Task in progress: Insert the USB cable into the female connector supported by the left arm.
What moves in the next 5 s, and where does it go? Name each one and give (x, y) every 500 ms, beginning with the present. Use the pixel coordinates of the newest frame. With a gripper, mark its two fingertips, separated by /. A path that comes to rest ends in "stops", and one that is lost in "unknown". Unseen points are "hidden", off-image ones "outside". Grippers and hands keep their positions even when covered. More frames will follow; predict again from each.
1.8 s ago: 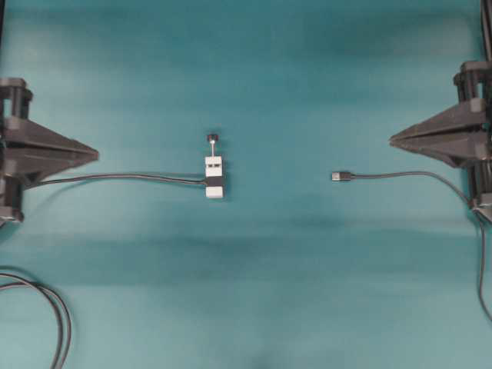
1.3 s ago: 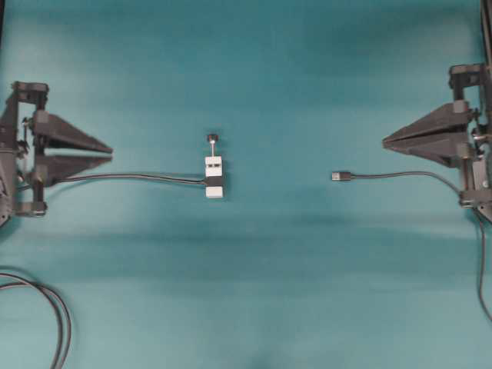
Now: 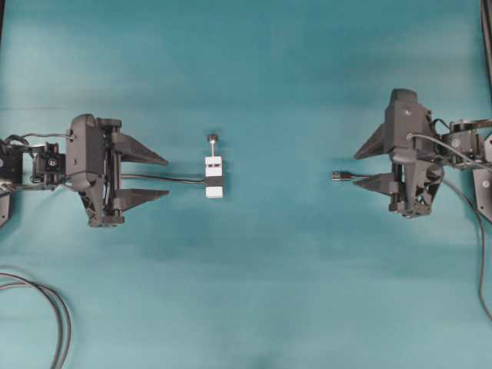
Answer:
black cable's USB plug: (342, 176) (342, 176) (342, 176) (342, 176) (342, 176) (342, 176) (342, 176) (340, 175) (326, 178) (305, 177) (291, 164)
left gripper: (168, 164)/(169, 192) (168, 164)/(169, 192) (168, 163)/(170, 191) (168, 162)/(170, 190) (169, 161)/(171, 189) (169, 159)/(172, 187) (171, 159)/(174, 186) (172, 159)/(175, 186) (174, 160)/(176, 187) (178, 160)/(181, 187) (184, 161)/(186, 188)
right gripper: (354, 158)/(352, 182) (360, 154)/(358, 178) (358, 150)/(355, 175) (350, 153)/(347, 177) (349, 159)/(345, 181) (351, 163)/(348, 182) (347, 166)/(344, 181) (340, 170)/(340, 178) (327, 174)/(327, 182) (306, 173)/(306, 181) (292, 160)/(291, 168)

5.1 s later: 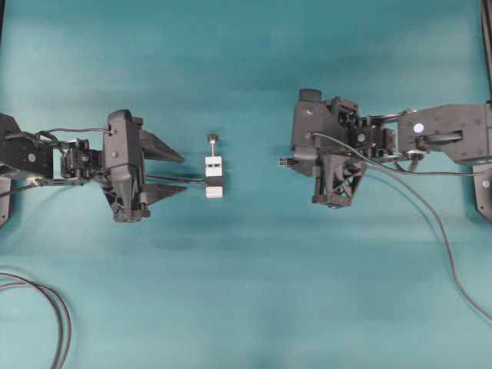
black cable's USB plug: (289, 162) (275, 165) (255, 167) (251, 173) (243, 174) (241, 179) (236, 180) stops
left gripper: (184, 161)/(187, 188) (194, 161)/(197, 187) (194, 161)/(198, 188) (198, 161)/(200, 188) (199, 161)/(202, 188) (204, 161)/(206, 187) stops
right gripper: (290, 158)/(289, 166) (277, 161)/(276, 168) (257, 163)/(256, 171) (253, 169)/(252, 177) (245, 170)/(244, 178) (243, 175)/(242, 183) (238, 176)/(238, 184) stops

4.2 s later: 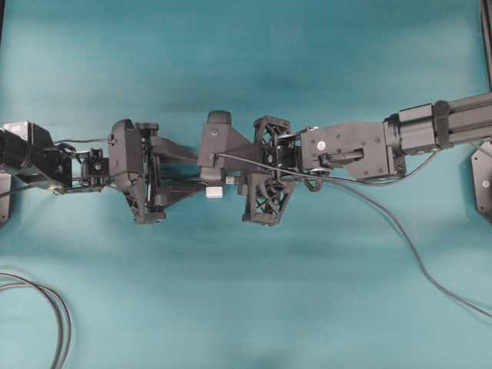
black cable's USB plug: (236, 181) (234, 182) (233, 183) (232, 184) (231, 184) (231, 183) (231, 183) (229, 182) (224, 181) (222, 181) (222, 185)
left gripper: (206, 162)/(208, 187) (206, 163)/(207, 188) (206, 165)/(207, 188) (205, 167)/(207, 190) (205, 168)/(206, 189) (205, 169)/(206, 189) (205, 170)/(206, 188) (205, 171)/(206, 189) (205, 172)/(206, 189) (204, 172)/(205, 190) (200, 171)/(202, 193)
right gripper: (238, 177)/(238, 184) (237, 178)/(236, 186) (235, 179)/(234, 187) (234, 180)/(234, 188) (234, 180)/(233, 188) (234, 179)/(233, 187) (233, 179)/(232, 186) (230, 178)/(229, 185) (225, 177)/(224, 185) (222, 177)/(222, 185) (221, 178)/(221, 191)

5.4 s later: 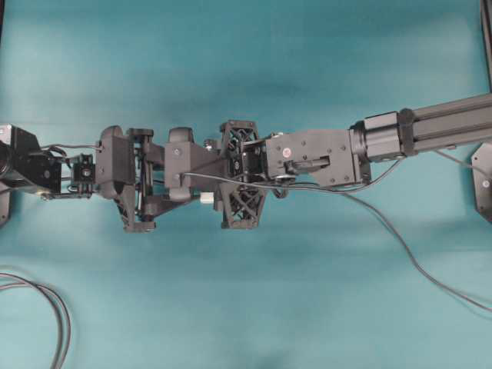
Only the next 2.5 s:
left gripper: (195, 165)/(196, 197) (172, 166)/(172, 195) (142, 160)/(141, 189) (93, 155)/(91, 185) (75, 160)/(73, 189) (73, 164)/(71, 192)
right gripper: (218, 174)/(218, 198) (254, 168)/(254, 191) (301, 159)/(299, 184) (340, 164)/(341, 184) (362, 172)/(363, 188) (371, 174)/(373, 190)

